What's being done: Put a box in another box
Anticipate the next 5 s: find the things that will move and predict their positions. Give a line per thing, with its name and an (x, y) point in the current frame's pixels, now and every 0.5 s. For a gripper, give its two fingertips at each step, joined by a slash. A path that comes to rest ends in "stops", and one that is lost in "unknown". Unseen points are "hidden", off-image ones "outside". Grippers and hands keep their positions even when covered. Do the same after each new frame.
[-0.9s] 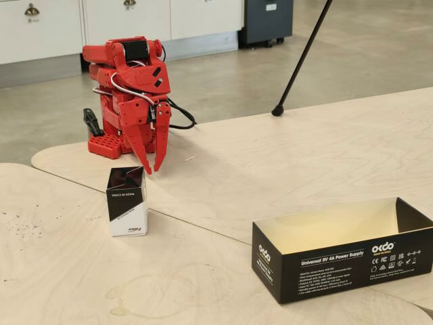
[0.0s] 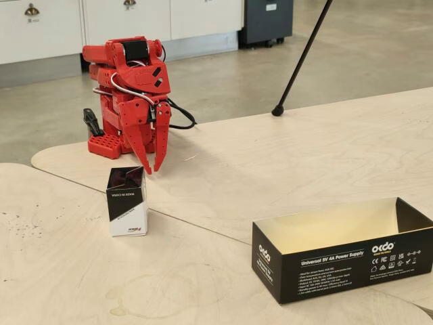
small black and white box: (127, 201) (127, 201) (127, 201) (127, 201) (127, 201) (127, 201) (127, 201) (127, 201) (127, 201) (136, 188) (161, 155)
red robot gripper: (150, 174)/(156, 171) (150, 174)/(156, 171) (150, 174)/(156, 171) (150, 174)/(156, 171) (149, 174)/(155, 171) (137, 174)/(155, 170) (113, 173)/(155, 167) (89, 172)/(155, 163) (86, 190)/(154, 181) (102, 186)/(160, 179) (135, 152)/(181, 145)

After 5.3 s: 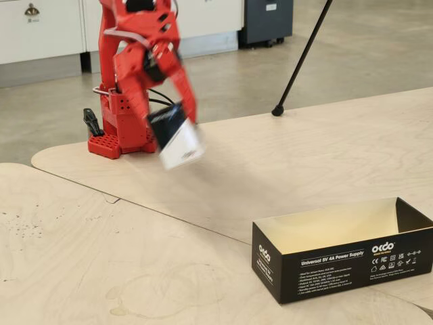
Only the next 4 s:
small black and white box: (176, 135) (277, 87) (327, 120) (329, 156) (351, 233) stops
red robot gripper: (154, 132)/(194, 124) (246, 83)/(285, 68) (298, 125)/(333, 111) (300, 161)/(336, 147) (303, 182)/(343, 150) (261, 135)/(307, 107) (194, 134)/(201, 130) (170, 160)/(175, 156) (154, 173)/(159, 170)

